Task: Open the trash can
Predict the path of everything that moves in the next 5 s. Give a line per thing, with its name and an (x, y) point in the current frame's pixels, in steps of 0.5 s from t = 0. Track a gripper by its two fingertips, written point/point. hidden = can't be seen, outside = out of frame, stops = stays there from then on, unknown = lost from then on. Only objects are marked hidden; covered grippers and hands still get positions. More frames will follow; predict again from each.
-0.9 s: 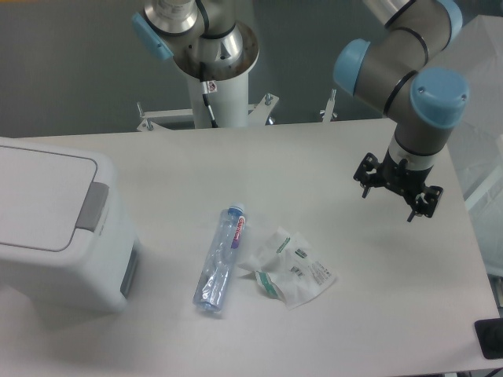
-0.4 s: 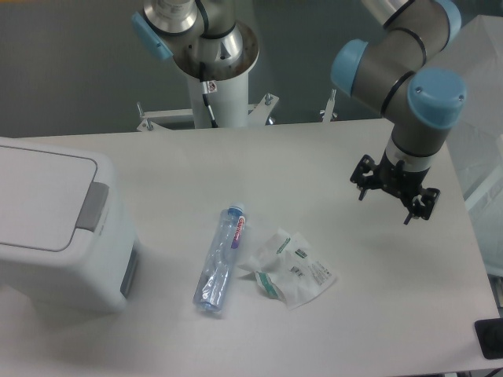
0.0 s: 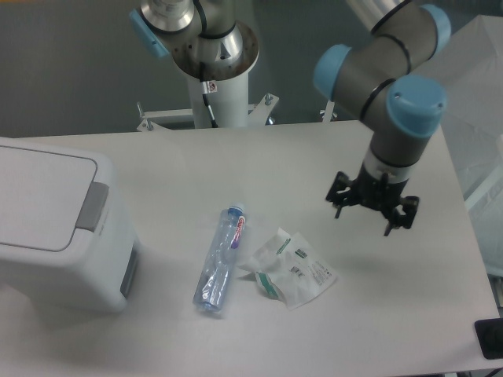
gripper: (386, 231)/(340, 216) (350, 246)/(302, 234) (296, 250)/(244, 239) (227, 241)/(169, 224) (184, 229)/(124, 208) (168, 226)/(109, 206) (164, 229)/(106, 209) (158, 232)/(101, 212) (158, 234)/(102, 213) (158, 234)/(102, 214) (198, 233)/(139, 215)

